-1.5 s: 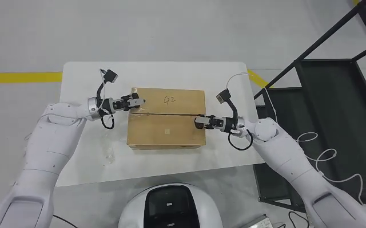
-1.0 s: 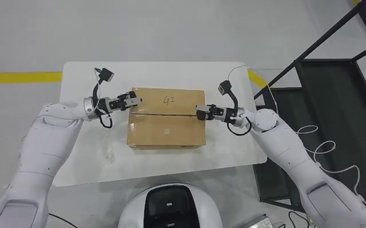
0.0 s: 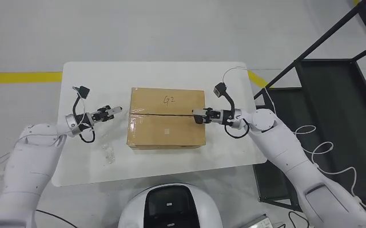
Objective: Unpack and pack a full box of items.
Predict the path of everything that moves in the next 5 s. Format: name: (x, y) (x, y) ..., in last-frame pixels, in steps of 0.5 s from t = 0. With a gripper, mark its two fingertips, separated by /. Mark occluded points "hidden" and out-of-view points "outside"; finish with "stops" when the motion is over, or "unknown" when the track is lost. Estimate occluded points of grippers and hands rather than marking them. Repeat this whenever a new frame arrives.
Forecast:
clear packing tape strip: (111, 140) (111, 140) (111, 140) (111, 140) (111, 140) (111, 140) (111, 140) (111, 140) (110, 137) (105, 123) (107, 111)
robot's left gripper: (115, 110)/(121, 109) (103, 115)/(98, 105) (105, 122)/(99, 110) (105, 122)/(99, 110) (105, 122)/(99, 110) (105, 122)/(99, 110) (108, 133)/(101, 119) (117, 134)/(110, 115) (117, 132)/(111, 112) (112, 114)/(112, 114) (119, 106)/(119, 106)
robot's right gripper: (193, 111)/(194, 116) (191, 112)/(191, 117) (191, 112)/(191, 116) (194, 109)/(193, 114) (194, 109)/(192, 114) (195, 97)/(196, 111) stops

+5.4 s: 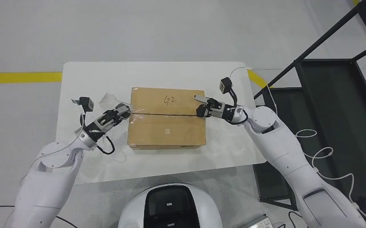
cardboard box marked G2: (168, 119) (168, 119) (170, 121) (171, 121) (175, 122) (177, 123) stops
clear packing tape strip: (114, 104) (120, 106) (132, 110) (136, 111) (142, 113) (144, 115) stops
robot's left gripper: (129, 106)/(129, 106) (134, 107)/(134, 107) (140, 111)/(140, 111) (144, 112)/(145, 112) (149, 113)/(151, 113) (143, 110)/(159, 118) (157, 118)/(173, 131) (154, 112)/(162, 124) (120, 104)/(122, 105) (127, 114)/(135, 108) (135, 114)/(139, 109)
robot's right gripper: (196, 96)/(196, 110) (196, 96)/(196, 110) (194, 99)/(196, 114) (196, 101)/(197, 115) (198, 99)/(199, 114) (202, 98)/(201, 112) (209, 98)/(206, 112) (208, 97)/(205, 112) (202, 105)/(201, 113) (198, 111)/(199, 114) (199, 111)/(200, 114)

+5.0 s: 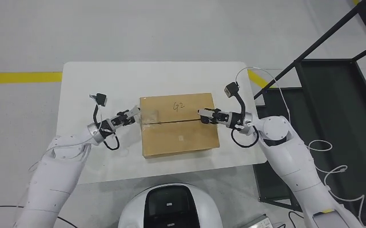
clear packing tape strip: (146, 116) (150, 112) (155, 112) (155, 113) (153, 114) (147, 116) (147, 116) (148, 116) (153, 116) (155, 115) (158, 115)
robot's left gripper: (135, 114)/(139, 109) (143, 109)/(149, 111) (157, 109)/(166, 115) (168, 117)/(178, 129) (144, 101)/(138, 111) (144, 96)/(145, 97) (133, 108)/(135, 100) (143, 109)/(146, 104) (148, 104)/(153, 103) (158, 107)/(164, 106) (176, 111)/(187, 111)
robot's right gripper: (199, 111)/(200, 114) (203, 110)/(203, 114) (206, 109)/(206, 113) (206, 109)/(205, 113) (203, 109)/(203, 113) (205, 108)/(205, 112) (204, 109)/(204, 113) (204, 109)/(204, 113) (208, 108)/(207, 113) (240, 103)/(230, 109) (255, 107)/(241, 113)

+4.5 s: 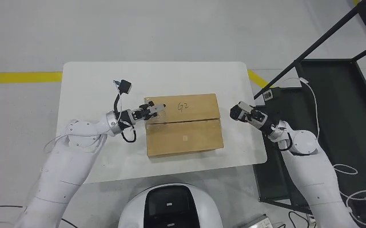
clear packing tape strip: (155, 115) (158, 115) (161, 114) (164, 113) (167, 114) stops
robot's left gripper: (158, 107)/(164, 106) (176, 111)/(187, 111) (187, 112)/(202, 111) (186, 106)/(196, 107) (183, 104)/(190, 110) (202, 111)/(217, 120) (173, 94)/(184, 99) (152, 100)/(171, 110) (154, 99)/(176, 116) (157, 102)/(176, 118) (163, 108)/(175, 120)
robot's right gripper: (240, 103)/(230, 109) (255, 107)/(241, 113) (260, 108)/(245, 114) (255, 107)/(241, 113) (252, 107)/(239, 113) (253, 108)/(240, 114) (251, 107)/(239, 113) (251, 113)/(242, 117) (250, 116)/(242, 118) stops

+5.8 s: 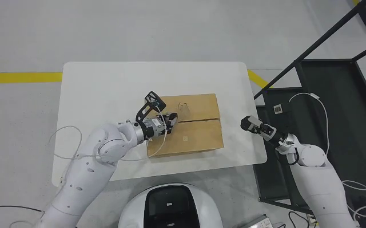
clear packing tape strip: (170, 115) (173, 120) (171, 124) (174, 123) (179, 120) (182, 119) stops
robot's left gripper: (178, 118)/(179, 119) (189, 115)/(189, 116) (188, 120)/(188, 120) (200, 117)/(200, 117) (207, 117)/(207, 117) (214, 115)/(214, 115) (212, 117)/(212, 117) (209, 113)/(215, 115) (203, 114)/(220, 120) (175, 104)/(186, 105) (129, 97)/(133, 94)
robot's right gripper: (250, 117)/(241, 119) (250, 117)/(241, 119) (250, 117)/(241, 119) (250, 117)/(241, 119) (250, 117)/(241, 119) (250, 117)/(241, 119) (250, 117)/(241, 119) (250, 117)/(241, 119) (250, 117)/(241, 119) (250, 117)/(241, 119) (227, 117)/(219, 121)

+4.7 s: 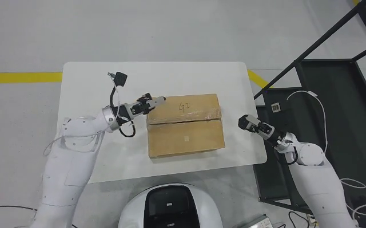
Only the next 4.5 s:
robot's left gripper: (156, 99)/(164, 100) (116, 98)/(117, 93) stops
robot's right gripper: (248, 116)/(238, 118) (204, 118)/(202, 124) (189, 114)/(189, 122) (164, 109)/(172, 119) (141, 114)/(156, 122) (154, 110)/(168, 119) (176, 103)/(187, 116) (196, 97)/(204, 113) (214, 97)/(219, 114) (234, 84)/(228, 100)

